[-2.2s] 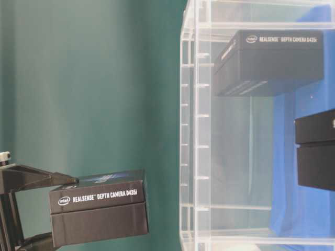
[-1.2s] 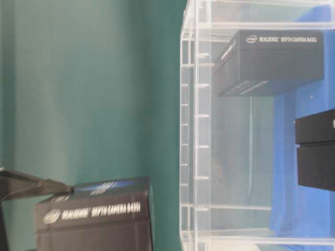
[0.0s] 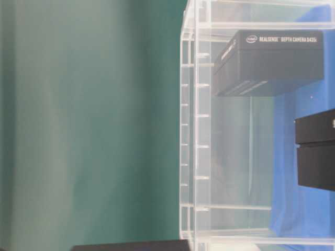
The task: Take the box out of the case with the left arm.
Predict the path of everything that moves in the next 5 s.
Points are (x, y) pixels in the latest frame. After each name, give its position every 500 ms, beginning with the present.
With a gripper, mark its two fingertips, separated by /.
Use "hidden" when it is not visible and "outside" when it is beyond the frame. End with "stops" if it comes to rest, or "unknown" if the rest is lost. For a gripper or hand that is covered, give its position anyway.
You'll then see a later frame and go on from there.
black RealSense camera box: (133, 247) (241, 246) (311, 244) (316, 244) (320, 243) (320, 243) (316, 244) stops
robot's left gripper: outside outside outside outside outside outside/(306, 212) outside/(175, 222) outside outside outside outside

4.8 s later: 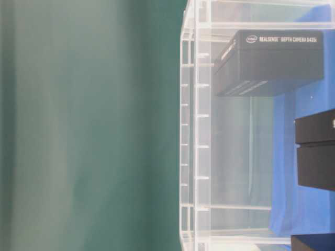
robot's left gripper: outside outside outside outside outside/(142, 231) (145, 204)/(129, 141) (149, 136)/(133, 76) (176, 96)/(164, 35) (176, 97)/(165, 36) (178, 96)/(166, 34) (179, 96)/(167, 34)

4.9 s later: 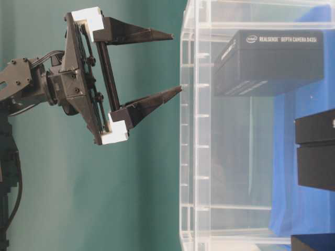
black RealSense camera box: (270, 63) (270, 63) (270, 63) (270, 63) (270, 63) (270, 64) (271, 67) (271, 68) (206, 69) (118, 71) (66, 75)
robot's left gripper: (178, 96)/(166, 34) (181, 96)/(170, 34) (202, 99)/(193, 37) (217, 100)/(207, 39) (228, 100)/(218, 40) (247, 100)/(238, 41) (257, 104)/(249, 47) (259, 95)/(252, 52) (217, 100)/(207, 56) (124, 104)/(111, 60) (76, 107)/(59, 64)

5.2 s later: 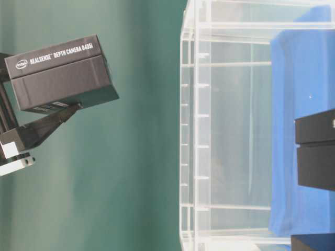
black RealSense camera box: (62, 75) (62, 75) (61, 74) (60, 71) (51, 46) (48, 50) (51, 50) (143, 48) (267, 39) (302, 43) (320, 41)
black RealSense camera box: (317, 150) (317, 150) (317, 150) (317, 150) (317, 150) (317, 150) (317, 150) (317, 150) (317, 150) (317, 153) (317, 165)
robot's left gripper: (76, 107)/(59, 64) (76, 108)/(59, 64) (76, 108)/(59, 64) (74, 106)/(57, 61) (57, 92)/(33, 31) (14, 101)/outside (31, 103)/outside (147, 117)/(127, 29) (287, 80)/outside outside outside

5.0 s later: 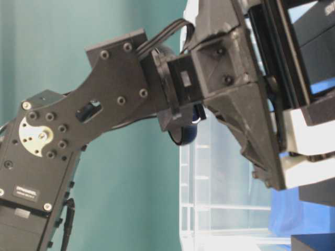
black RealSense camera box: (320, 41) (314, 33) (316, 27) stops
robot's left gripper: outside outside outside (258, 57)/outside (170, 37)/outside (173, 50)/outside (138, 192)/(114, 101) outside outside outside outside

